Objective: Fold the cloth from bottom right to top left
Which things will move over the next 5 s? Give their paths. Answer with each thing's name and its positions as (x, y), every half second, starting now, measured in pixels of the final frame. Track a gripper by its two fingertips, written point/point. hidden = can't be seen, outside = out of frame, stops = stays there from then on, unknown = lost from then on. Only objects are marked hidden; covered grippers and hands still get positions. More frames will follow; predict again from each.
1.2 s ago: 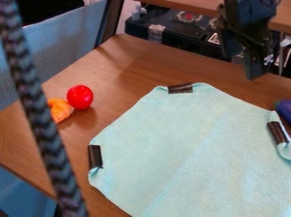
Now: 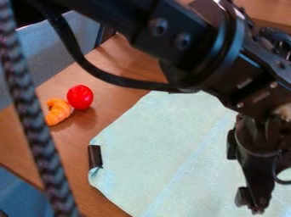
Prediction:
light turquoise cloth with black taped corners: (198, 166) (198, 166) (198, 166) (198, 166) (198, 166) (198, 165) (195, 147) (194, 140) (193, 130) (192, 120) (190, 115)
black robot gripper: (241, 203)/(258, 212) outside outside outside outside outside (249, 180)/(257, 185) (226, 133)/(232, 137) (205, 99)/(210, 102) (196, 85)/(201, 88) (188, 75)/(194, 80)

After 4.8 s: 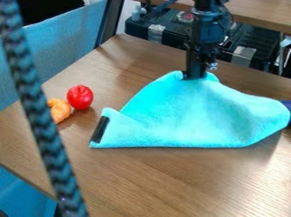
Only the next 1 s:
black robot gripper: (190, 76)/(196, 79) (184, 72)/(192, 81) (178, 69)/(188, 83)

